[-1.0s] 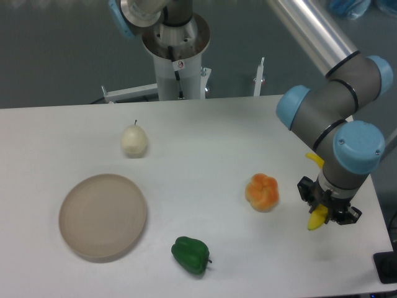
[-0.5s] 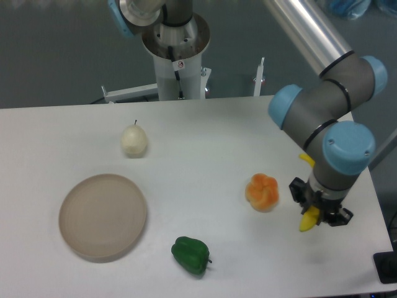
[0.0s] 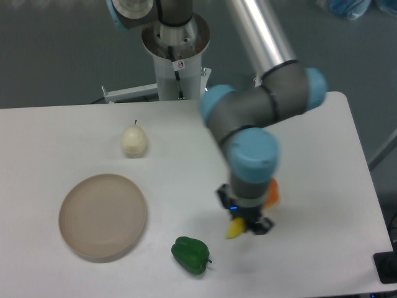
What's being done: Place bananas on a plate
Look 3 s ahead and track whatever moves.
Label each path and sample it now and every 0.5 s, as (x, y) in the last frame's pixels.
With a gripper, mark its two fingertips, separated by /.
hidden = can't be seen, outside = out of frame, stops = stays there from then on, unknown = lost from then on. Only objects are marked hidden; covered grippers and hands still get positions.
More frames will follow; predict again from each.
yellow banana: (250, 201) (171, 205) (140, 206) (124, 211) (117, 217) stops
gripper: (240, 224)/(234, 219) (158, 231)/(153, 226) (120, 230)/(115, 223) (112, 233)/(103, 223) (108, 245)/(84, 221) (172, 240)/(142, 219) (272, 208)/(242, 182)

